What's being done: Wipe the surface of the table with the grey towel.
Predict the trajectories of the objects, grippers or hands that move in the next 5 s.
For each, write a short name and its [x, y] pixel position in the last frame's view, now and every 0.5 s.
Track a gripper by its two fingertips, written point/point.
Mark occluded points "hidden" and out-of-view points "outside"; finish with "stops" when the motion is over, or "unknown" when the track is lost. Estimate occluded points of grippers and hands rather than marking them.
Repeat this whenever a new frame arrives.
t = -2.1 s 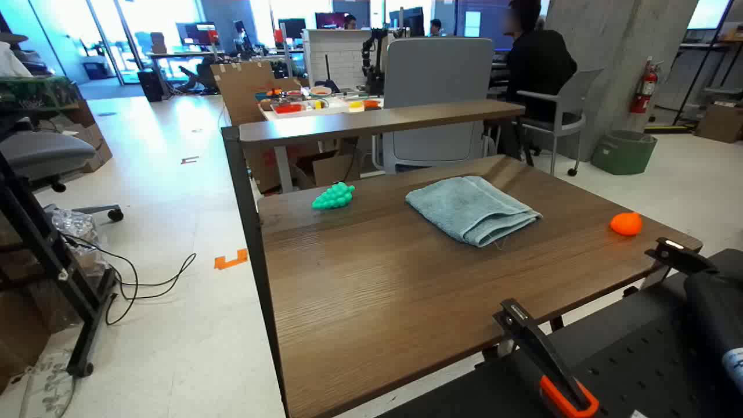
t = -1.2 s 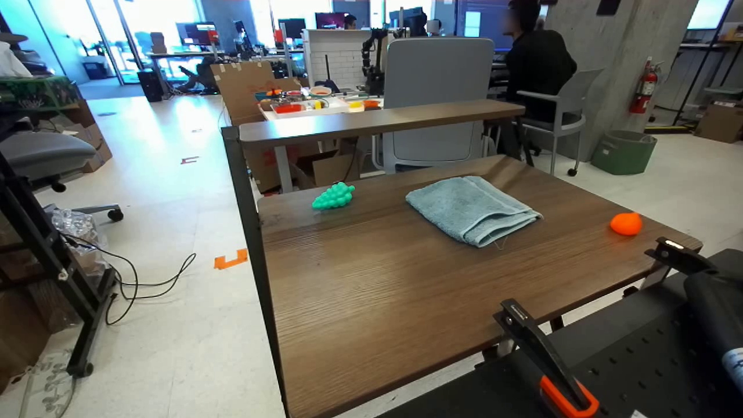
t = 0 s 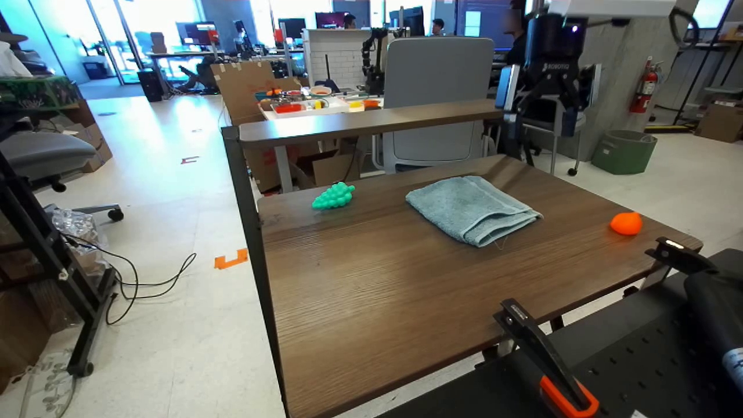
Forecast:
grey towel: [471, 209] [469, 206] [467, 204] [468, 204] [468, 204] [469, 205] [472, 203] [483, 192] [511, 180] [533, 188] [538, 204]
gripper: [566, 137]/[517, 140] [535, 210]/[491, 218] [535, 203]/[491, 210] [533, 171]/[486, 172] [493, 177]/[447, 173] [507, 207]/[463, 205] [508, 207]/[464, 205] [512, 208]/[469, 203] [542, 192]/[501, 191] [569, 195]/[525, 202] [583, 208]/[542, 225]

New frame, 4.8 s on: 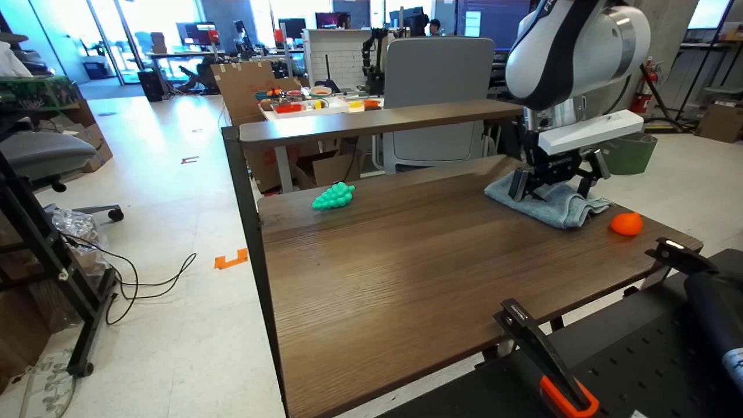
grey towel: [547, 200] [524, 210] [444, 216] [417, 205] [443, 194] [480, 215] [507, 247] [520, 267] [511, 268] [467, 282] [395, 297]
gripper: [583, 204]/[540, 217] [559, 211]/[519, 227] [475, 222]/[429, 222] [452, 206]/[410, 198] [470, 196]/[431, 187] [511, 219]/[466, 222] [542, 248]/[497, 270] [539, 249]/[496, 276] [540, 247]/[496, 272] [496, 267]/[448, 290] [423, 288]/[366, 304]

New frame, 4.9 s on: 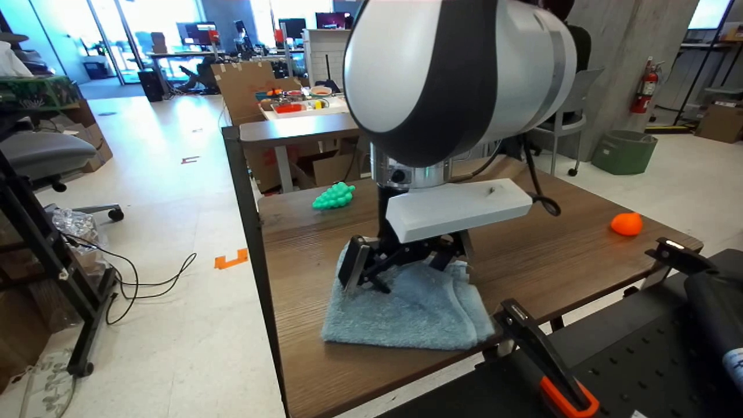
grey towel: [405, 302] [369, 282] [380, 261] [438, 251] [489, 242] [489, 242] [489, 242] [489, 242] [490, 246] [489, 247] [504, 237]
gripper: [436, 288]/[381, 307] [406, 273]/[350, 282] [415, 255]/[363, 260] [478, 242]/[430, 247] [540, 221]/[496, 225] [537, 233]/[492, 239] [479, 226]/[429, 233] [490, 210]/[438, 218] [491, 260]/[438, 264] [490, 259]/[438, 262] [506, 241]/[455, 242]

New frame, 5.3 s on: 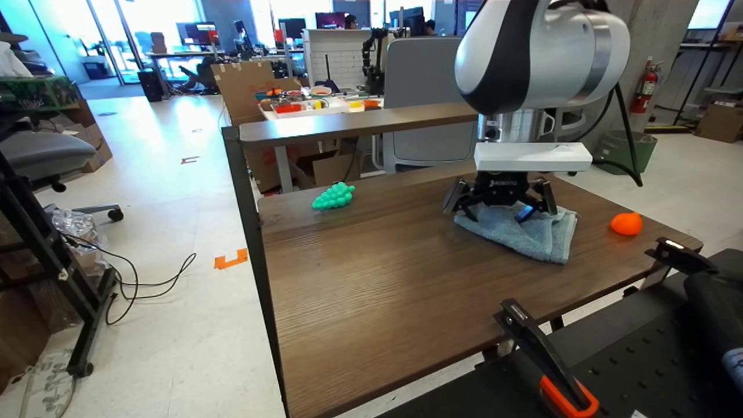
grey towel: [520, 228] [522, 234] [528, 242] [530, 229] [532, 217] [533, 214] [533, 213] [521, 201] [507, 188] [491, 176] [447, 187]
gripper: [520, 237]/[470, 237] [522, 241]/[472, 247] [526, 249]/[474, 257] [528, 236]/[477, 237] [531, 222]/[483, 220] [531, 221]/[483, 217] [530, 218]/[482, 216] [548, 198]/[506, 192] [523, 189]/[489, 176] [486, 184]/[456, 166] [445, 194]/[410, 176]

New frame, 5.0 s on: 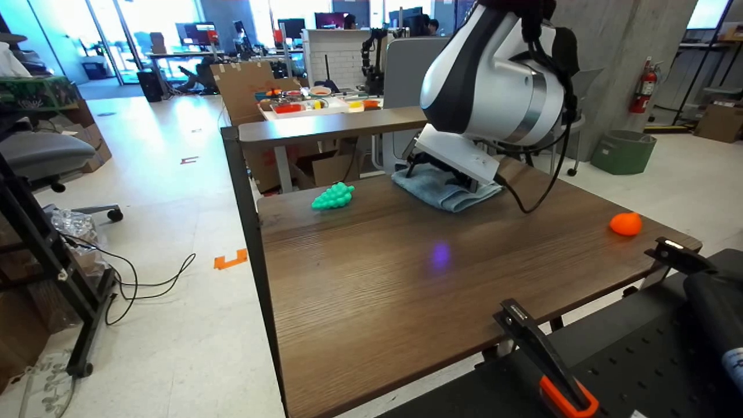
grey towel: [447, 187] [428, 205] [437, 227] [425, 247] [414, 253] [405, 258] [376, 283] [352, 313] [395, 285] [468, 242] [490, 246]
gripper: [445, 194]/[410, 176] [427, 210]/[388, 193] [438, 235]/[393, 223] [425, 251]/[375, 249] [412, 257]/[361, 265] [411, 257]/[359, 263] [376, 288]/[319, 302] [347, 324]/[280, 351] [391, 284]/[337, 307] [472, 244]/[427, 263] [484, 250]/[439, 272]

